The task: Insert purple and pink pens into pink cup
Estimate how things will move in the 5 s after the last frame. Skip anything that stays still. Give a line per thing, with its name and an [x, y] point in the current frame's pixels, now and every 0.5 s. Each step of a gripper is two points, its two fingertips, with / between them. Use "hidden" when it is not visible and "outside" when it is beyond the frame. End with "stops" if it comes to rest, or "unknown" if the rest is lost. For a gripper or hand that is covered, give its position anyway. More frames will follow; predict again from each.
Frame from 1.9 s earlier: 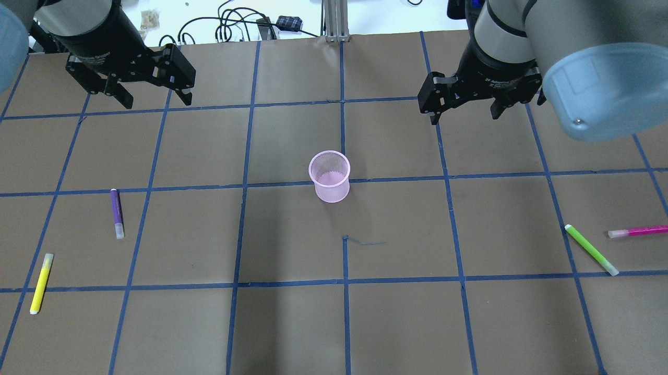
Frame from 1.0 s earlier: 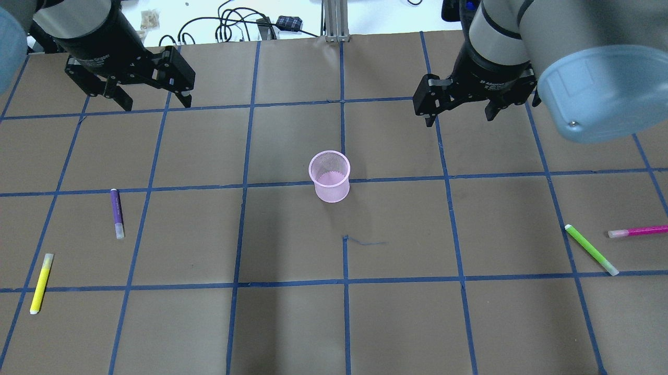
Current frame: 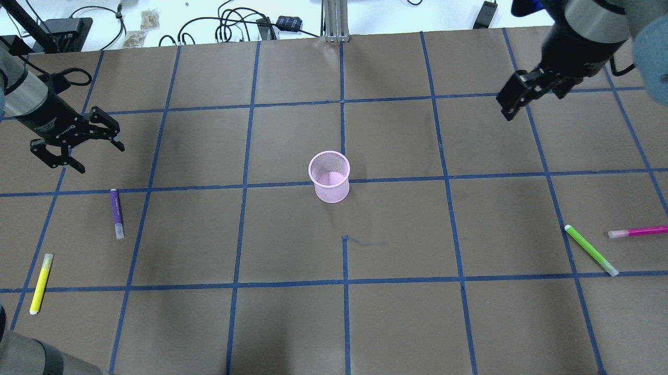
purple pen: [117, 214] [117, 214] [117, 214] [117, 214] [118, 214] [117, 211] [117, 198] [124, 182] [127, 178] [130, 173] [142, 157]
robot's left gripper: [85, 169]/[122, 149] [87, 185]/[121, 170] [94, 196]/[122, 185] [105, 200]/[124, 192] [110, 201]/[125, 195] [112, 196]/[118, 194] [114, 179]/[120, 177] [118, 157]/[125, 154] [134, 146]/[141, 144] [122, 146]/[132, 144] [143, 128]/[153, 126]
robot's right gripper: [506, 115]/[554, 95] [634, 136]/[666, 106] outside outside outside outside outside/[667, 215] outside/[666, 217] [667, 238]/[665, 219] [664, 239]/[661, 221] [665, 234]/[664, 227]

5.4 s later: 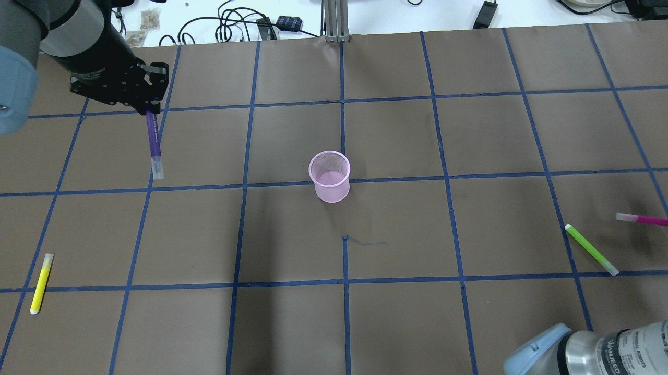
purple pen: [153, 143] [148, 138] [139, 133] [128, 132] [127, 132] [130, 131] [133, 131] [134, 131] [158, 124] [235, 98] [279, 103]
pink pen: [649, 220] [628, 177] [581, 141] [489, 134] [407, 145] hidden hidden hidden [332, 177] stops
robot's left gripper: [147, 110]/[157, 109] [143, 102]/[154, 101] [133, 100]/[143, 99] [123, 97]/[133, 97] [121, 100]/[131, 99] [123, 99]/[132, 98] [127, 99]/[137, 98] [128, 99]/[137, 98] [151, 92]/[160, 90] [230, 70]/[237, 68] [279, 73]/[287, 71]
robot's right gripper: outside outside [617, 147]/[618, 139] [502, 139]/[507, 133] [421, 158]/[425, 150] [366, 162]/[369, 153] [353, 168]/[356, 160] [350, 170]/[359, 147] [385, 125]/[414, 89] [438, 110]/[486, 87] [442, 110]/[497, 100]

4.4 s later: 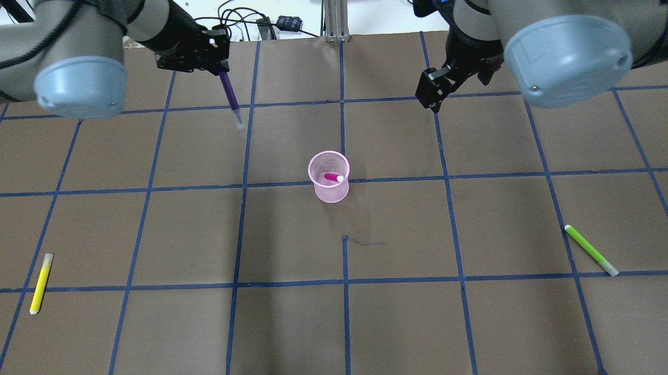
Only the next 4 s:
purple pen: [231, 98] [275, 102] [310, 111] [319, 127] [319, 141] [319, 154] [329, 167] stops
robot's left gripper: [221, 70]/[229, 68] [276, 72]/[283, 69] [304, 86]/[311, 84] [309, 107]/[316, 105] [311, 119]/[319, 117] [312, 130]/[320, 129] [302, 133]/[327, 130] [253, 103]/[295, 96] [131, 93]/[182, 84]
robot's right gripper: [436, 109]/[482, 84] [442, 110]/[497, 100] stops

